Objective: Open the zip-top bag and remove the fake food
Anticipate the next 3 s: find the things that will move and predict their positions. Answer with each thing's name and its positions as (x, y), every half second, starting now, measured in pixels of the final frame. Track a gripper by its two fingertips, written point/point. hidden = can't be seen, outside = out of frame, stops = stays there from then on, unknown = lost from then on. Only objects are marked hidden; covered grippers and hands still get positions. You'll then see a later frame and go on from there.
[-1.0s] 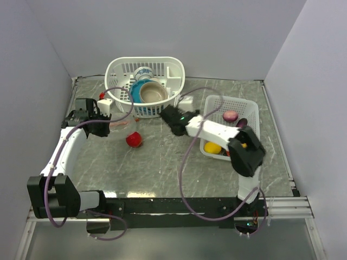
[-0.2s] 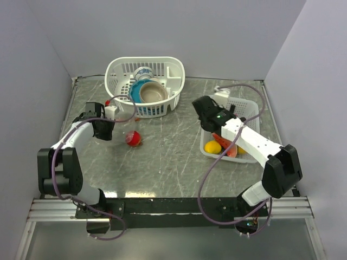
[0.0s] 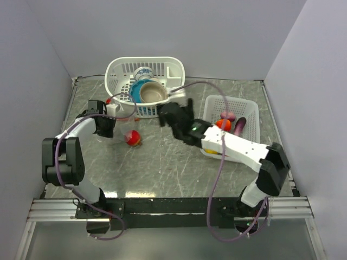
clear zip-top bag: (123, 131) (121, 131) (120, 131) (119, 132) (120, 130) (130, 128) (143, 136)
red fake pomegranate: (133, 138) (131, 137) (132, 138) (133, 138) (137, 139) hidden (214, 124)
robot's left gripper: (114, 136)/(114, 136) (107, 135)/(107, 135) (108, 136)/(108, 136) (108, 137)/(108, 137) (109, 138)/(109, 138) (132, 134)/(132, 134) (143, 142)/(143, 142)
robot's right gripper: (166, 114)/(185, 111) (137, 140)/(151, 129) (122, 141)/(134, 129) (126, 142)/(138, 131) (138, 142)/(148, 134) (197, 114)/(211, 116) (207, 114)/(225, 119)

